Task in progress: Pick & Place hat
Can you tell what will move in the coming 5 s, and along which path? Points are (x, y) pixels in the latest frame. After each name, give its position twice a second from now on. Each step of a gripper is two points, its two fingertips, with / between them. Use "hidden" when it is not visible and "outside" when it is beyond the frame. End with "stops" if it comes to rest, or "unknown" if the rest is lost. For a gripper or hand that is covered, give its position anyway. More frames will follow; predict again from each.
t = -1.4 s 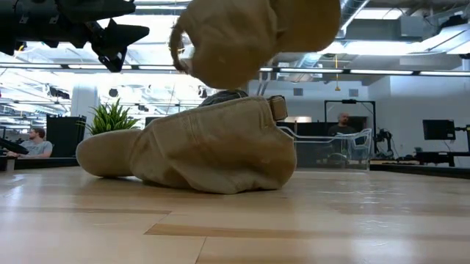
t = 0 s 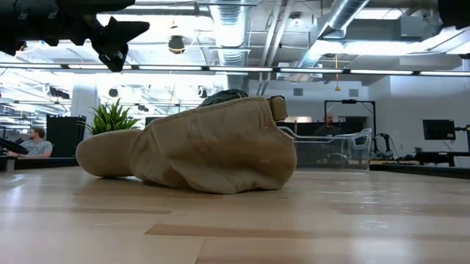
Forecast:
tan baseball cap: hidden hidden hidden hidden hidden (228, 1) (202, 7) (184, 13) (183, 18) (187, 24) (187, 30)
robot's left gripper: (146, 23)/(132, 1) (146, 22)/(132, 0) (146, 21)/(132, 0) (146, 21)/outside outside (158, 24)/(153, 14) (197, 10)/(199, 4) outside outside outside outside
robot's right gripper: outside outside outside outside outside outside outside outside outside (236, 19)/(236, 19) (240, 14)/(240, 14)

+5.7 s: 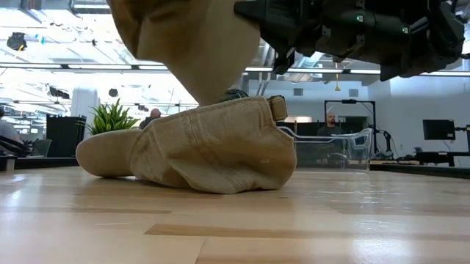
tan baseball cap: (185, 26) (176, 11) (159, 4) (160, 6) (162, 9) (160, 7) hidden hidden (235, 2) hidden hidden
robot's right gripper: (238, 10)/(238, 10) outside outside outside outside outside outside outside outside outside outside

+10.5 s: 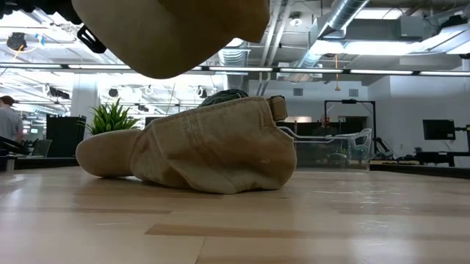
tan baseball cap: (175, 15) (175, 15) (176, 16) (177, 16) (178, 15) (179, 15) (203, 15) (260, 16) (297, 11) (334, 22) (327, 62)
robot's left gripper: outside outside outside outside outside outside outside outside outside (140, 0)/outside outside
robot's right gripper: outside outside outside outside outside outside outside outside outside outside (314, 23)/(314, 24)

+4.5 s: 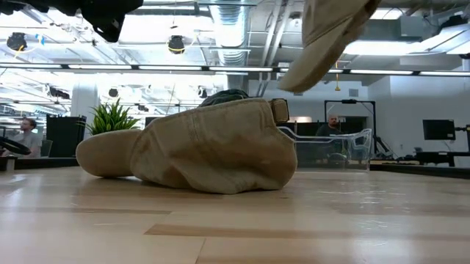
tan baseball cap: (334, 22) (327, 62) (326, 71) (325, 91) (330, 109) (339, 122) (346, 127) stops
robot's left gripper: (140, 0)/outside outside outside (156, 3)/outside (171, 17)/(165, 6) outside (181, 6)/outside (183, 9)/outside stops
robot's right gripper: outside (314, 23)/(314, 24) (314, 40)/(314, 40) (320, 56)/(320, 56) (318, 81)/(318, 81) (333, 86)/(333, 86) (337, 97)/(337, 97) (342, 101)/(343, 101) (343, 101)/(344, 102) (333, 97)/(337, 100) (333, 92)/(340, 98)

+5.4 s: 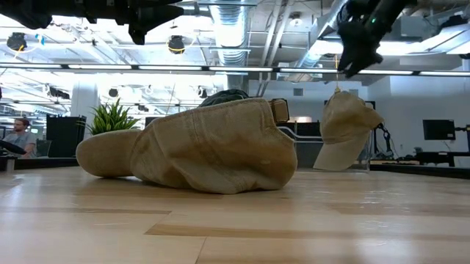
robot's left gripper: (183, 10)/outside (183, 10)/outside outside outside outside (185, 46)/(178, 28) (115, 64)/(88, 42) (128, 105)/(111, 100) (117, 129)/(100, 126) (113, 142)/(99, 141) (116, 168)/(104, 171)
robot's right gripper: (337, 73)/(344, 79) (334, 18)/(336, 30) (320, 10)/(319, 23) (321, 26)/(319, 41) (337, 62)/(332, 78) (335, 66)/(331, 86) (331, 54)/(327, 77) (330, 49)/(325, 71) stops

